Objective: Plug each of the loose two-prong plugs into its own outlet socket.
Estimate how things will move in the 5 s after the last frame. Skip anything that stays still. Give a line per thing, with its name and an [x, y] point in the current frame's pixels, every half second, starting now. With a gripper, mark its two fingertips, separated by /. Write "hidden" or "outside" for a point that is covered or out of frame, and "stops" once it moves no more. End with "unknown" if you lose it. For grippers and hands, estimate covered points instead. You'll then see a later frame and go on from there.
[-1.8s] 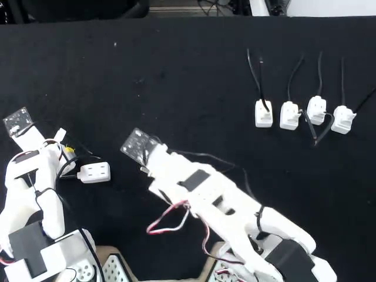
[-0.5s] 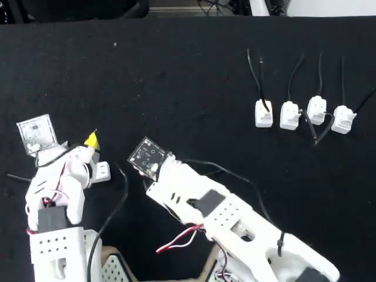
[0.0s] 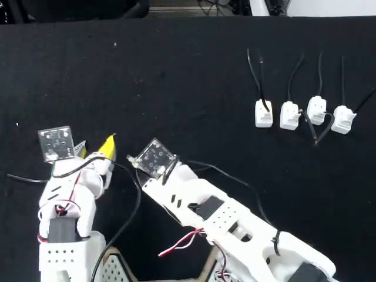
white two-prong plug with black cord: [138, 164] [133, 176] [136, 178] [136, 178] [137, 177] [137, 176] [137, 176] [136, 177] [139, 171] [147, 171] [153, 169]
left gripper: [86, 140]/[114, 135] [100, 138]/[128, 136] [104, 142]/[132, 141] [104, 141]/[132, 141] [105, 141]/[132, 141] [105, 142]/[133, 142] [106, 143]/[134, 143] [99, 144]/[126, 142] [103, 144]/[129, 143] [105, 148]/[132, 149] [97, 150]/[125, 150]
right gripper: [136, 169]/[143, 161] [129, 180]/[135, 172] [132, 183]/[137, 173] [130, 181]/[137, 172] [130, 181]/[137, 171] [131, 180]/[137, 171] [131, 180]/[138, 170] [129, 179]/[135, 170] [133, 175]/[140, 166] [142, 176]/[150, 166] [148, 173]/[157, 165]

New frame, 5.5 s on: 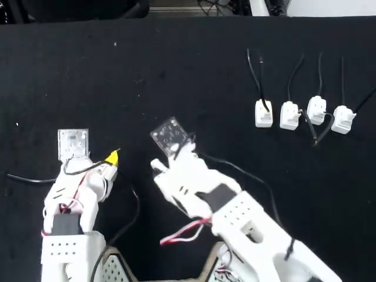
white outlet socket with black cord: hidden [95, 173] [95, 173] [129, 172] [140, 180] [141, 180] [143, 180] [145, 181] [146, 181] [157, 169] [163, 164]
white two-prong plug with black cord: [160, 167] [166, 163] [166, 163] [177, 152] [179, 151] [180, 150] [186, 148] [192, 146] [195, 145] [220, 130] [218, 130]
left gripper: [90, 153]/[118, 150] [54, 150]/[79, 146] [49, 164]/[76, 156] [87, 167]/[115, 157] [96, 178]/[123, 170] [92, 181]/[117, 173] [112, 179]/[134, 178] [112, 180]/[135, 175] [116, 187]/[138, 181] [126, 176]/[147, 172] [111, 170]/[133, 166]
right gripper: [154, 171]/[163, 163] [161, 167]/[170, 160] [161, 167]/[170, 160] [172, 156]/[181, 150] [174, 155]/[183, 149] [175, 155]/[184, 148] [181, 152]/[190, 146] [186, 150]/[196, 144] [190, 148]/[199, 143] [214, 133]/[225, 130] [212, 133]/[223, 129]

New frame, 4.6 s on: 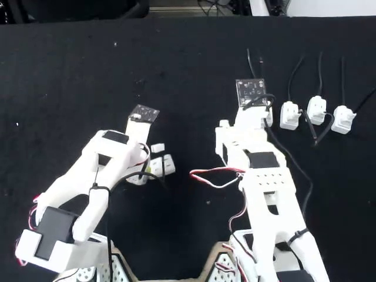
white outlet socket with black cord: [160, 167] [164, 163] [167, 159] [170, 157] [170, 157] [170, 157] [170, 157] [170, 157] [170, 157] [170, 157] [139, 165]
white two-prong plug with black cord: [224, 127] [216, 130] [208, 133] [194, 140] [180, 143] [172, 148] [166, 157] [170, 159] [183, 145] [193, 142] [156, 151]
left gripper: [128, 173]/[149, 170] [107, 169]/[130, 165] [87, 164]/[110, 159] [70, 163]/[93, 158] [71, 164]/[94, 159] [72, 165]/[94, 159] [72, 165]/[94, 159] [72, 165]/[94, 159] [72, 165]/[94, 159] [72, 165]/[94, 159] [69, 168]/[91, 162]
right gripper: [219, 130]/[230, 127] [211, 133]/[221, 130] [202, 136]/[213, 132] [189, 143]/[198, 138] [176, 147]/[185, 141] [168, 152]/[177, 146] [162, 162]/[170, 155] [166, 162]/[175, 156] [179, 148]/[188, 142] [189, 146]/[197, 140] [153, 155]/[161, 149]

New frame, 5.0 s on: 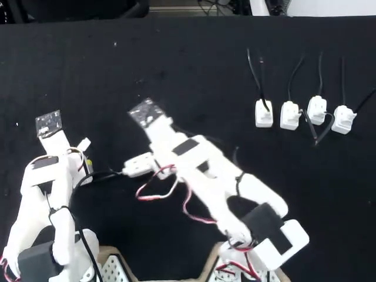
white outlet socket with black cord: [139, 165] [132, 168] [129, 170] stops
white two-prong plug with black cord: [156, 151] [158, 156] [156, 159] [154, 159] [153, 160] [153, 160] [160, 157] [164, 152] [160, 155] [155, 157] [150, 157]
left gripper: [69, 168]/[91, 162] [64, 168]/[88, 162] [62, 167]/[87, 163] [62, 167]/[87, 163] [62, 167]/[87, 163] [62, 167]/[87, 163] [62, 167]/[87, 163] [62, 167]/[87, 163] [62, 166]/[86, 162] [78, 147]/[104, 143] [102, 132]/[126, 130]
right gripper: [153, 155]/[161, 149] [154, 160]/[162, 153] [152, 163]/[160, 156] [151, 163]/[158, 156] [150, 164]/[158, 157] [149, 164]/[157, 157] [156, 161]/[164, 154] [160, 156]/[168, 149] [155, 159]/[164, 152] [151, 162]/[159, 154] [146, 163]/[154, 155]

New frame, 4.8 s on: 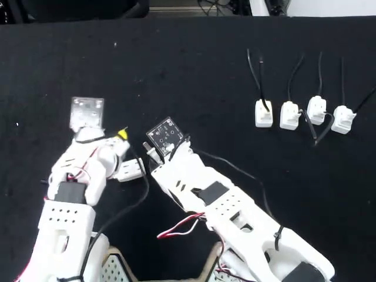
white two-prong plug with black cord: [154, 156] [144, 160] [137, 168] [132, 169] [133, 168] [135, 168] [136, 168] [136, 168] [138, 170] [141, 177] [144, 186]
left gripper: [99, 130]/[126, 129] [106, 135]/[127, 132] [108, 137]/[128, 132] [103, 137]/[122, 131] [103, 136]/[122, 131] [105, 135]/[123, 130] [106, 133]/[125, 129] [106, 135]/[125, 132] [109, 136]/[128, 133] [96, 138]/[114, 134] [71, 143]/[89, 136]
right gripper: [150, 161]/[159, 153] [140, 165]/[148, 157] [133, 173]/[141, 165] [128, 174]/[136, 165] [129, 173]/[136, 164] [130, 173]/[138, 164] [132, 172]/[139, 163] [131, 172]/[139, 163] [133, 174]/[141, 164] [136, 180]/[143, 171] [141, 190]/[146, 181]

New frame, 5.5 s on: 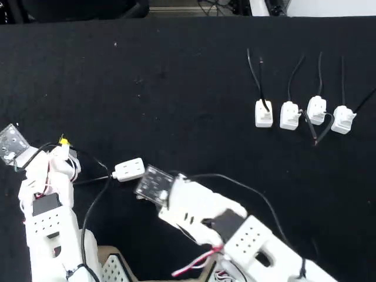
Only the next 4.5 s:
white two-prong plug with black cord: [147, 196] [146, 195] [145, 194] hidden [140, 165] [137, 169] [139, 170] [141, 172] stops
left gripper: [47, 147]/[63, 137] [46, 146]/[62, 136] [46, 146]/[62, 136] [65, 145]/[82, 136] [97, 142]/[116, 136] [110, 143]/[128, 140] [113, 144]/[129, 141] [112, 142]/[128, 139] stops
right gripper: [146, 200]/[149, 191] [146, 199]/[148, 190] [143, 194]/[146, 185] [142, 179]/[146, 171] [137, 170]/[144, 162] [133, 173]/[140, 165] [137, 175]/[144, 167] [139, 178]/[145, 169] stops

